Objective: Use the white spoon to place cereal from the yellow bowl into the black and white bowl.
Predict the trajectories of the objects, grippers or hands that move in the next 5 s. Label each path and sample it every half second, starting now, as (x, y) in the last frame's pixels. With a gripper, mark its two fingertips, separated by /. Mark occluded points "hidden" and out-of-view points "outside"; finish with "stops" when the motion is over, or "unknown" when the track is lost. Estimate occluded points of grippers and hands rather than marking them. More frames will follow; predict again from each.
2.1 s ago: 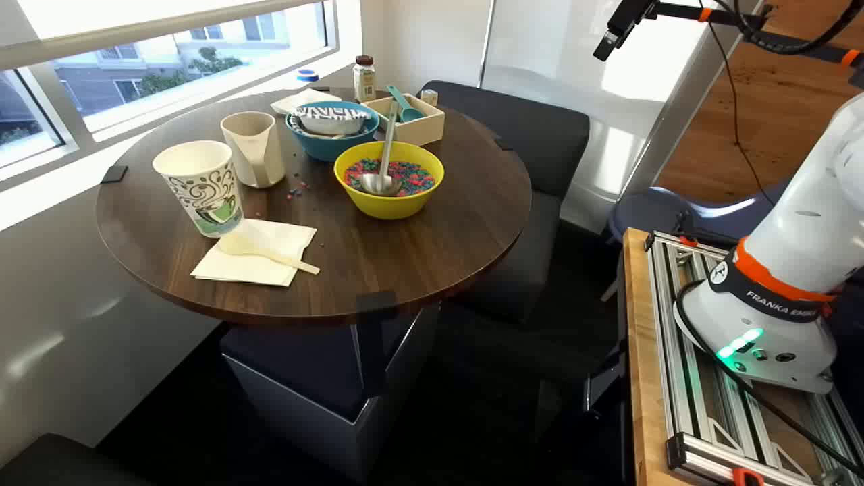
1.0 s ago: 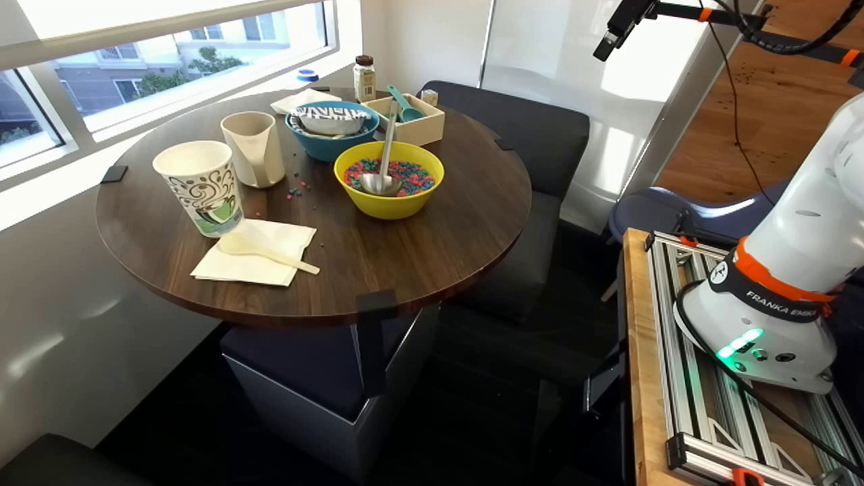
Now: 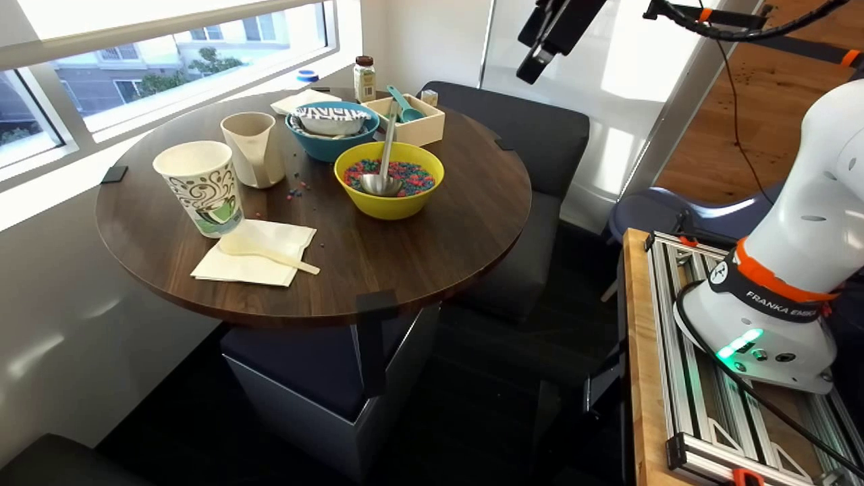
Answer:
gripper: (524, 43)/(524, 78) (462, 127)/(455, 169) (404, 194)/(380, 244) (396, 196)/(371, 247) (394, 195)/(369, 245) (368, 193)/(335, 241) (328, 221)/(291, 266) (298, 227)/(259, 269) (283, 232)/(246, 275) (276, 240)/(246, 276) (269, 250)/(256, 265)

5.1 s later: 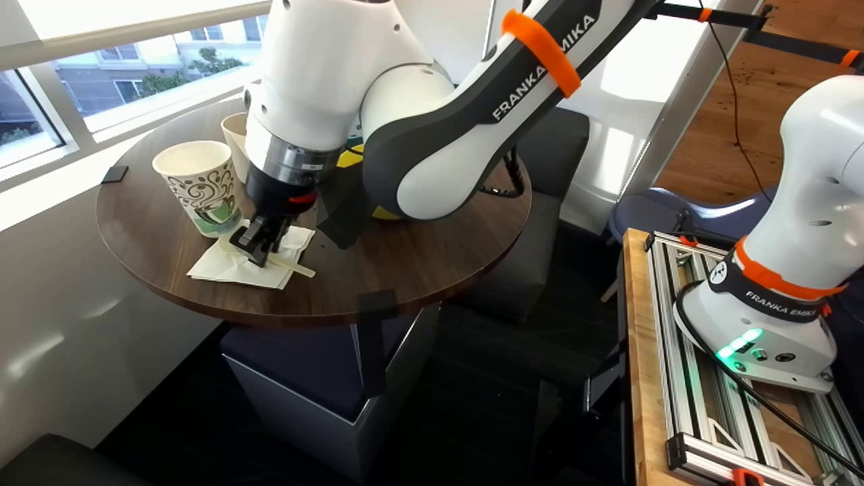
white plastic spoon: (262, 254) (263, 252) (270, 242) (306, 212) (367, 173) (419, 144) (429, 160) (428, 172) (423, 178) (416, 179) (409, 180)
gripper: (269, 249)/(257, 263) (266, 251)/(261, 257) (274, 245)/(268, 251) (308, 205)/(301, 210) (384, 149)/(377, 153) (421, 143)/(414, 146) (434, 160)/(427, 163) (433, 175)/(425, 177) (427, 182)/(419, 183) (422, 182)/(414, 184) (410, 181)/(403, 182)

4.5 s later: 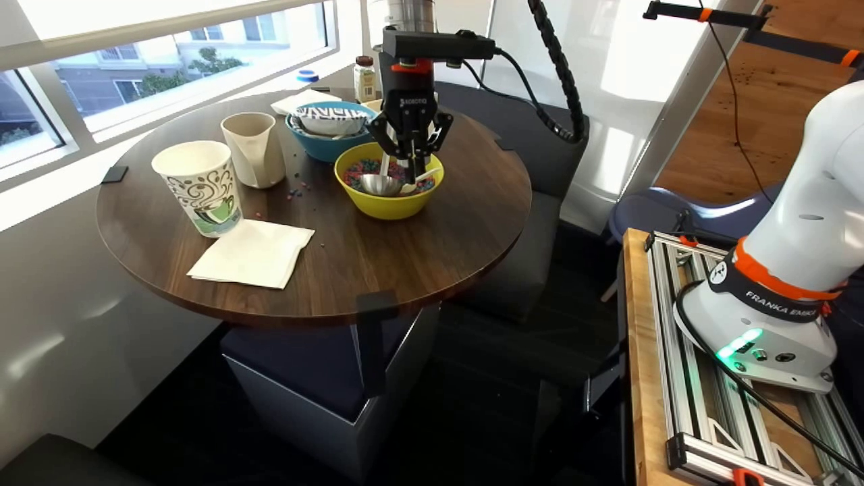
white plastic spoon: (416, 180) (409, 180) (403, 181) (402, 180) (403, 179) (406, 175) (410, 171) (416, 165) (417, 158) (411, 142) (388, 114)
gripper: (421, 182)/(414, 184) (410, 181)/(402, 183) (406, 185)/(399, 186) (405, 184)/(399, 185) (407, 182)/(401, 183) (410, 178)/(403, 180) (417, 172)/(410, 174) (422, 167)/(415, 169) (423, 160)/(416, 162) (412, 140)/(405, 141) (392, 105)/(384, 106)

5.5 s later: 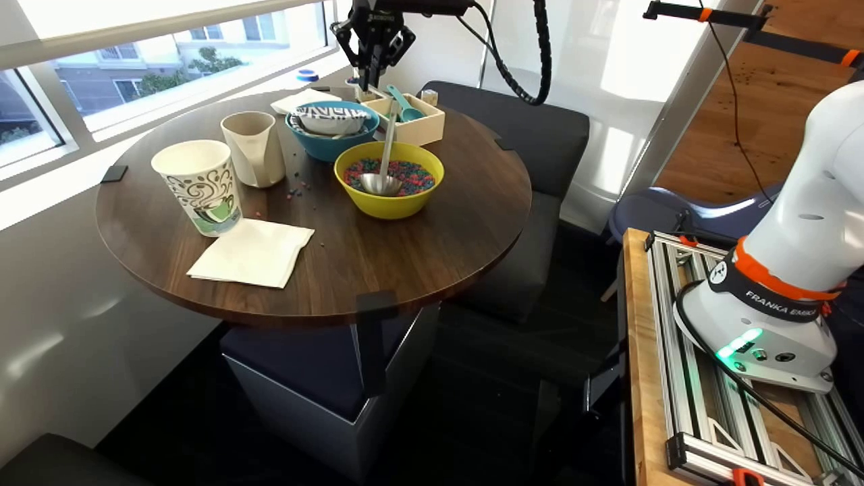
white plastic spoon: (367, 88) (361, 93) (362, 95) (356, 92) (346, 97) (340, 103) (338, 107) (344, 104) (354, 99) (377, 87) (410, 110)
gripper: (372, 88)/(365, 89) (364, 94)/(358, 95) (367, 95)/(361, 98) (361, 87)/(356, 91) (359, 79)/(355, 85) (356, 72)/(354, 80) (349, 74)/(347, 82) (354, 78)/(352, 86) (363, 90)/(361, 97) (379, 80)/(374, 85) (417, 107)/(410, 111)

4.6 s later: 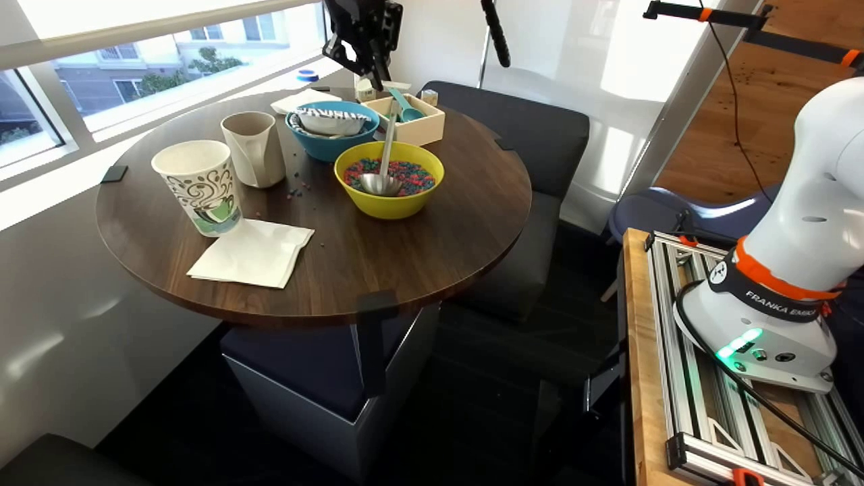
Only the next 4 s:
white plastic spoon: (382, 85) (417, 117) (432, 146) (430, 167) (423, 174) (415, 178) (410, 180) stops
gripper: (385, 82)/(379, 86) (424, 114)/(416, 118) (439, 144)/(432, 147) (434, 168)/(427, 171) (427, 178)/(420, 180) (421, 182)/(414, 184) (412, 182)/(406, 183) (414, 181)/(403, 184) (421, 164)/(386, 173)

